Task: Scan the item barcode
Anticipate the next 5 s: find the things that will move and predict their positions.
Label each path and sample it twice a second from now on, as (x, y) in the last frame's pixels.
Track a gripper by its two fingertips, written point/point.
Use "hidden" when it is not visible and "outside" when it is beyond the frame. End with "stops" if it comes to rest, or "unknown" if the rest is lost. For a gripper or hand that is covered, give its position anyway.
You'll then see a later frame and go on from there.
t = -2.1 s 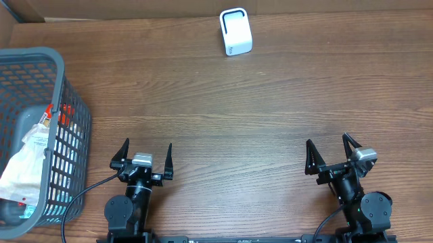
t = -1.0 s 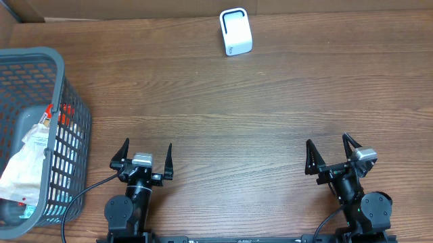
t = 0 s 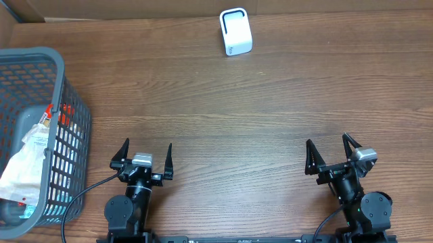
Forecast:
robot's left gripper: (131, 139)/(168, 146) (131, 139)/(168, 146) (131, 139)/(168, 146) (131, 139)/(168, 146) (131, 139)/(168, 146) (131, 139)/(168, 146) (117, 132)/(158, 137) (78, 67)/(131, 68) (10, 87)/(49, 52) outside (2, 147)/(19, 112)

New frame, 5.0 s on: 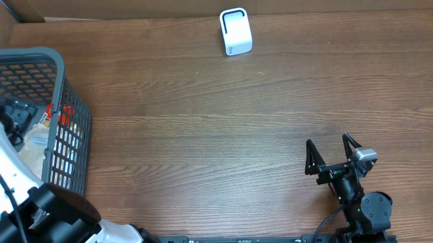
white plastic pouch: (30, 165) (30, 165) (30, 165) (30, 163) (25, 150) (21, 126) (76, 84) (181, 80) (227, 121) stops
robot's left gripper: (2, 147)/(19, 112) (28, 159)/(46, 129) (41, 151)/(46, 143) (42, 152)/(46, 146) (6, 116)/(6, 116) outside (77, 43)/(78, 43) (200, 50)/(200, 50) (235, 88)/(235, 88) (130, 59)/(168, 50) outside

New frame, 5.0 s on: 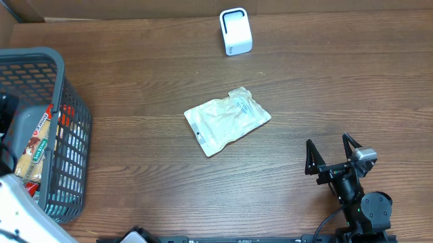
red-ended spaghetti packet: (38, 154) (38, 154) (38, 154) (38, 154) (38, 154) (38, 154) (38, 154) (37, 152) (37, 148) (24, 140) (14, 125)
robot's left gripper: outside outside outside/(28, 117) (7, 142)/(41, 130) (15, 136)/(48, 127) (20, 129)/(56, 124) (16, 139)/(52, 135) (28, 143)/(51, 141) (34, 139)/(35, 138) (18, 137)/(19, 137) outside

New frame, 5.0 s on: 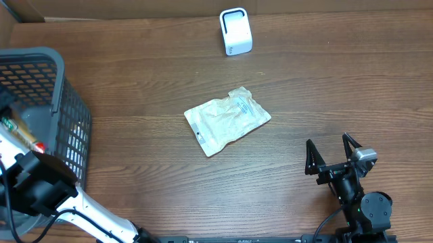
red-ended spaghetti packet: (14, 125) (55, 101) (97, 77) (131, 86) (159, 118) (176, 136) stops
robot's left gripper: outside outside (29, 15)/(31, 14) (158, 62)/(159, 62) (171, 105)/(172, 104) (156, 107)/(187, 102) (66, 40)/(111, 24) outside outside/(28, 124) (30, 154)/(61, 136) (44, 154)/(68, 140)

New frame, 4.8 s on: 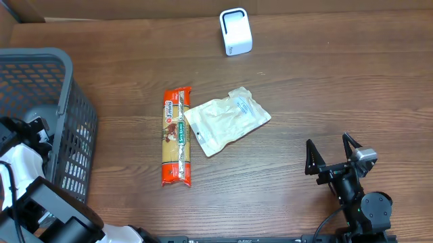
white tube with gold cap: (76, 159) (76, 159) (76, 159) (79, 160) (79, 158) (74, 157) (61, 150) (32, 112) (80, 78) (169, 80) (249, 112)
robot's left gripper: (40, 156)/(69, 139) (34, 172)/(57, 155) (30, 172)/(52, 155) (50, 147)/(70, 135) (61, 157)/(82, 143) (66, 153)/(70, 150) (53, 148)/(53, 148) (14, 95)/(14, 95) (51, 38)/(51, 38) (182, 64)/(182, 64) (259, 107)/(259, 107)

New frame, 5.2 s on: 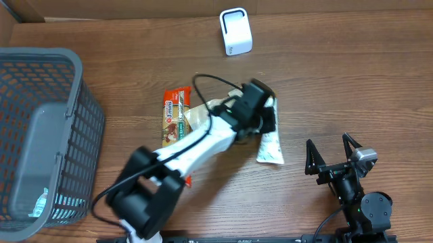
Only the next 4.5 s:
white tube with gold cap: (269, 128) (290, 124) (304, 126) stops
robot's left gripper: (274, 120)/(274, 120) (272, 118)/(301, 115) (233, 60)/(270, 61) (45, 70)/(80, 44) (2, 155)/(20, 113) (34, 197)/(46, 160) (41, 208)/(54, 173) (54, 211)/(66, 180) (50, 220)/(59, 187) (54, 203)/(55, 201)

